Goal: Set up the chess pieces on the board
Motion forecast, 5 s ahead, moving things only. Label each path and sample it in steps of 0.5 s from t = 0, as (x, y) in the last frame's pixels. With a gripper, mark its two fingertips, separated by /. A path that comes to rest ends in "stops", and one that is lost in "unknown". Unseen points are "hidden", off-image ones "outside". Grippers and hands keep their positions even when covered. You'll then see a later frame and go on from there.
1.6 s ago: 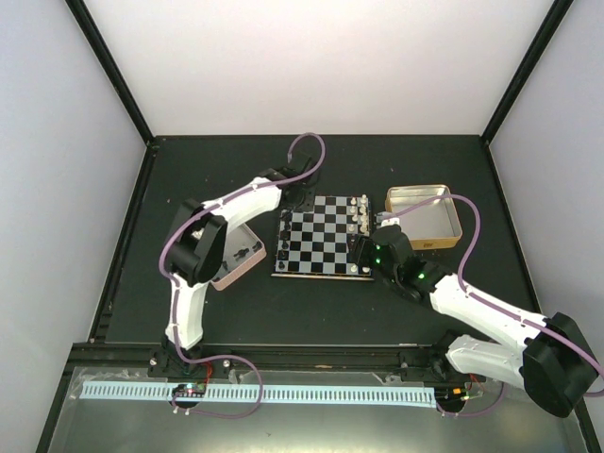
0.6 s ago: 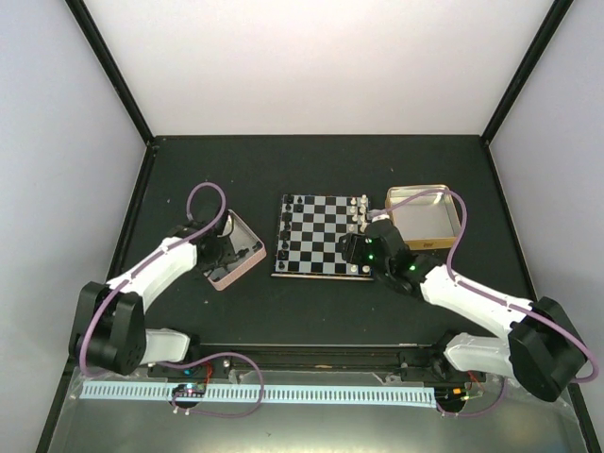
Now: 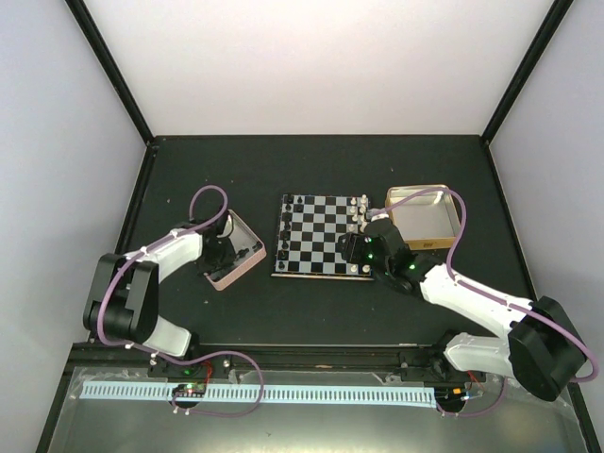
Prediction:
black chess pawn: hidden hidden hidden (263, 225) (273, 222) (274, 221) (279, 221) (295, 225) hidden hidden hidden
left gripper: (221, 268)/(227, 263) (226, 255)/(231, 250) (235, 241)/(238, 236) (262, 228)/(263, 223) (271, 224)/(271, 218) (272, 224)/(272, 218) (262, 230)/(267, 213) (237, 233)/(250, 216) (232, 236)/(242, 213) stops
right gripper: (338, 254)/(343, 236) (333, 251)/(333, 234) (323, 247)/(318, 232) (290, 238)/(284, 225) (274, 230)/(271, 220) (274, 225)/(272, 220) (279, 224)/(278, 219) (295, 227)/(294, 221) (294, 225)/(294, 219) stops

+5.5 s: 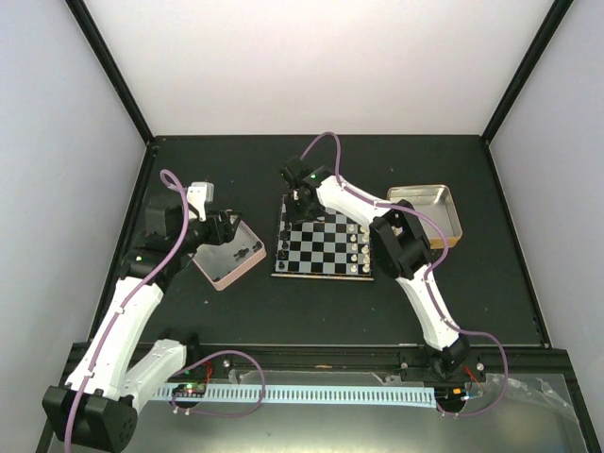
left gripper: (232, 236)/(242, 213) (233, 235)/(242, 213) (234, 236)/(243, 216) (238, 244)/(244, 229) (236, 259)/(246, 250) (234, 256)/(243, 249) (235, 252)/(243, 246) (238, 247)/(243, 241) (241, 253)/(247, 247) (243, 252)/(251, 245) (244, 250)/(252, 242)
right gripper: (295, 221)/(294, 216) (295, 221)/(294, 216) (295, 220)/(293, 213) (294, 210)/(292, 198) (302, 226)/(300, 212) stops

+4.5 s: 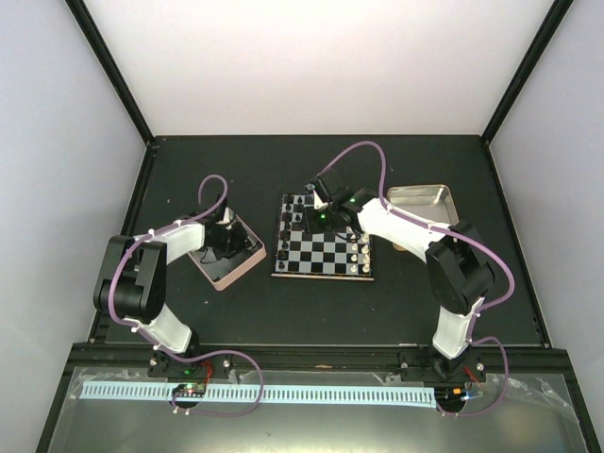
black chess pawn: hidden hidden hidden hidden (242, 251) (242, 240) (242, 222) (257, 207) (259, 206) (261, 207) (264, 209)
left gripper: (243, 252)/(251, 244) (244, 250)/(252, 242) (244, 249)/(252, 241) (245, 250)/(251, 243) (242, 251)/(247, 246) (239, 241)/(243, 236) (240, 224)/(243, 220) (254, 207)/(254, 201) (255, 205)/(255, 199) (253, 205)/(254, 199) (242, 209)/(244, 204)
right gripper: (303, 229)/(302, 215) (304, 230)/(303, 216) (304, 230)/(303, 216) (304, 231)/(303, 216) (304, 231)/(303, 217) (295, 232)/(294, 219) (282, 234)/(281, 221) (265, 219)/(261, 208) (263, 213)/(260, 207) (263, 210)/(261, 206) (281, 224)/(279, 219)

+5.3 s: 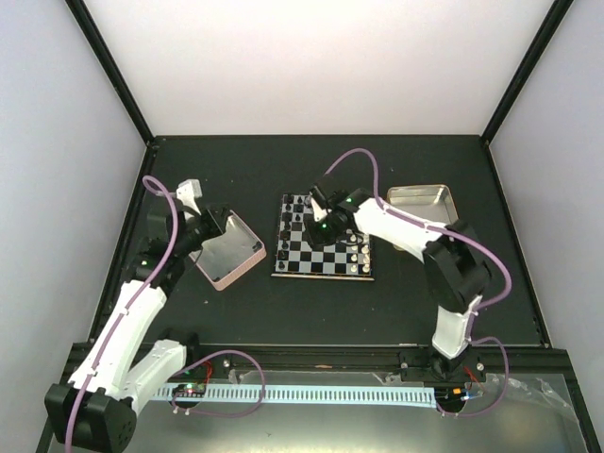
left gripper: (226, 215)/(228, 210) (222, 207)/(224, 201) (221, 205)/(223, 199) (222, 205)/(223, 199) (223, 205)/(225, 199) (224, 205)/(226, 199) (228, 205)/(229, 200) (236, 207)/(237, 201) (258, 204)/(259, 198) stops
right gripper: (312, 248)/(309, 244) (321, 254)/(316, 251) (321, 253)/(316, 250) (316, 250)/(311, 247) (302, 235)/(299, 231) (296, 229)/(293, 224) (295, 225)/(292, 218) (289, 215)/(287, 202) (275, 229)/(268, 219) (264, 210)/(265, 196) (263, 211)/(264, 201)

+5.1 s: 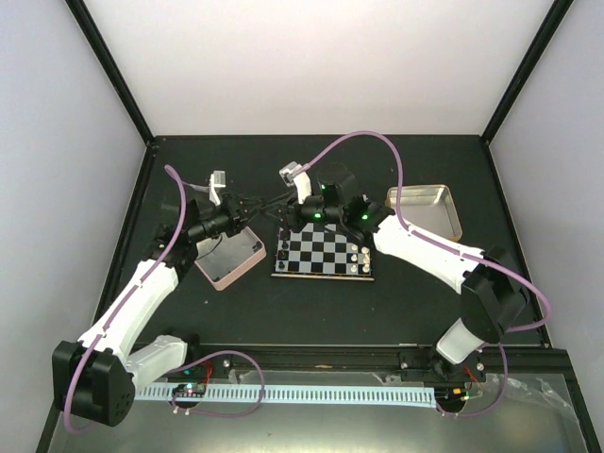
black chess pawn: (262, 203) (262, 203) (267, 206) (276, 217) (278, 219) (281, 221) (285, 224) hidden hidden hidden hidden
left gripper: (261, 205)/(262, 199) (261, 204)/(262, 198) (267, 207)/(267, 201) (276, 219)/(276, 213) (278, 221)/(278, 216) (281, 224)/(281, 218) (292, 238)/(293, 233) (303, 256)/(307, 253) (298, 248)/(305, 248) (295, 244)/(302, 244) (294, 243)/(303, 243)
right gripper: (262, 211)/(264, 202) (262, 211)/(264, 204) (265, 216)/(266, 209) (275, 228)/(273, 220) (275, 234)/(278, 222) (296, 235)/(295, 221) (331, 233)/(327, 217) (355, 231)/(357, 212) stops

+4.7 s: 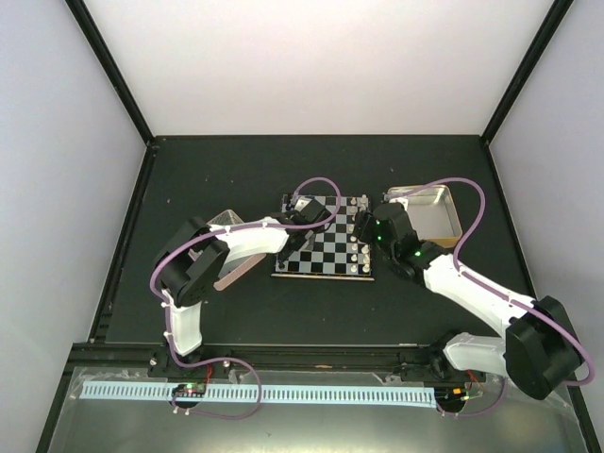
pink metal tray: (225, 249) (225, 249) (225, 249) (225, 249) (224, 246) (223, 240) (222, 235) stops
left gripper: (294, 243)/(301, 243) (293, 243)/(304, 243) (247, 229)/(256, 227) (219, 218)/(228, 216) (212, 219)/(221, 217) (203, 224)/(213, 221) (196, 229)/(205, 226) (219, 223)/(229, 220) (235, 220)/(244, 216) (238, 218)/(247, 214) (237, 215)/(246, 211)

